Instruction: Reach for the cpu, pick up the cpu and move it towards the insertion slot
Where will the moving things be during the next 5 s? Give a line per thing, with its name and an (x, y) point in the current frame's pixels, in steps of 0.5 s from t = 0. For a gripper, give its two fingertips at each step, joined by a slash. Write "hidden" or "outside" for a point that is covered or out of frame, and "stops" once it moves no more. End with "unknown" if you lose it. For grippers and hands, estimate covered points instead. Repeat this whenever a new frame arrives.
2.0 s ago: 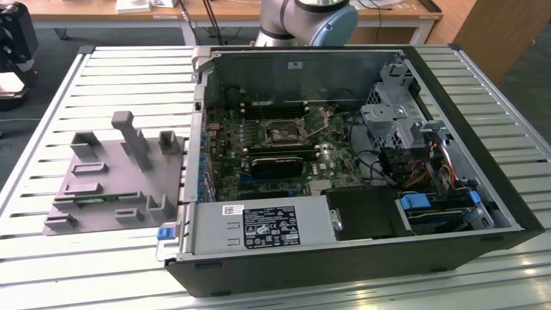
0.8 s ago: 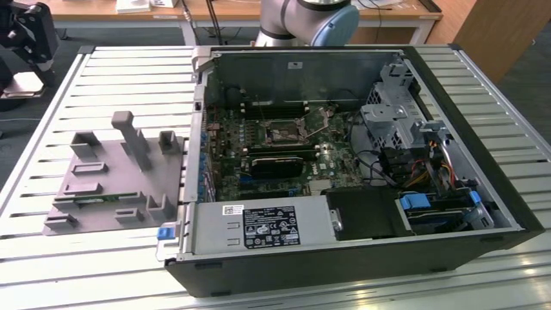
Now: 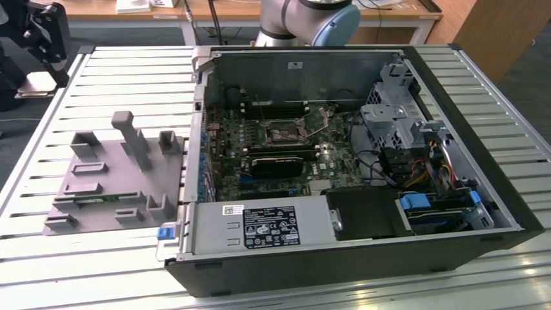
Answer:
square silver CPU: (36, 84) (43, 83) (50, 83) (56, 83) (63, 83) (71, 82) (79, 82) (86, 82) (93, 82) (100, 82) (107, 82)
black two-finger gripper: (17, 87)/(63, 84) (25, 87)/(69, 84) (31, 87)/(75, 84) (39, 87)/(82, 84) (46, 86)/(88, 84) (53, 86)/(96, 84) (61, 86)/(103, 84) (68, 86)/(110, 84) (75, 86)/(116, 84) (82, 86)/(123, 84) (90, 85)/(130, 84)

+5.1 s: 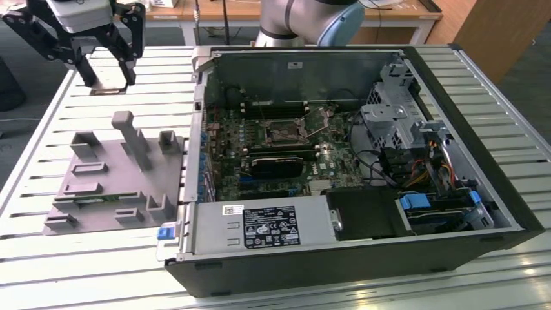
square silver CPU: (108, 82) (116, 82) (123, 81) (131, 81) (138, 81) (145, 81) (152, 81) (159, 81) (166, 80) (172, 80) (180, 80)
black two-finger gripper: (91, 85)/(131, 84) (99, 85)/(138, 83) (106, 85)/(145, 83) (113, 85)/(152, 83) (121, 84)/(159, 83) (128, 84)/(166, 83) (135, 84)/(173, 83) (142, 84)/(179, 83) (148, 84)/(186, 82) (154, 84)/(193, 82) (162, 83)/(200, 82)

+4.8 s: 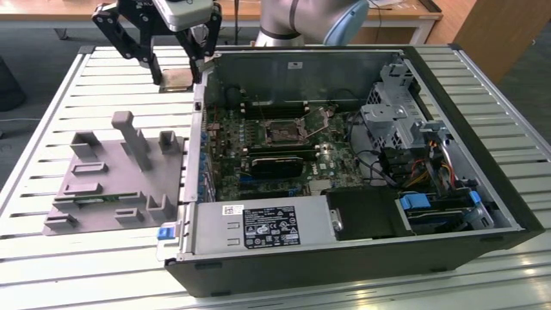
square silver CPU: (176, 80) (185, 80) (195, 79) (206, 78) (216, 77) (225, 76) (232, 73) (239, 69) (246, 66) (253, 63) (262, 60)
black two-finger gripper: (158, 84)/(197, 82) (167, 83)/(205, 81) (177, 83)/(214, 81) (188, 83)/(224, 80) (198, 82)/(235, 79) (208, 80)/(245, 78) (215, 77)/(251, 74) (222, 73)/(257, 71) (228, 69)/(263, 67) (236, 66)/(270, 65) (245, 64)/(279, 62)

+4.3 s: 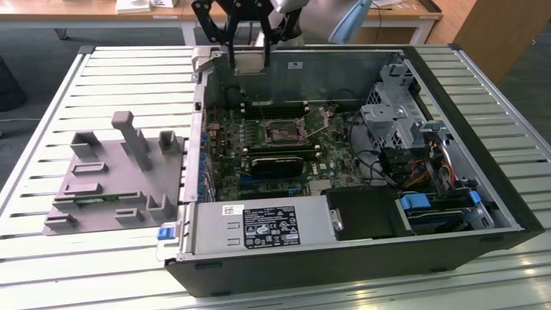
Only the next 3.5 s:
square silver CPU: (250, 64) (259, 61) (268, 59) (277, 56) (286, 54) (295, 54) stops
black two-finger gripper: (232, 67)/(267, 65) (242, 65)/(276, 63) (251, 62)/(285, 61) (260, 60)/(293, 59) (270, 58)/(302, 57) (280, 57)/(312, 55) stops

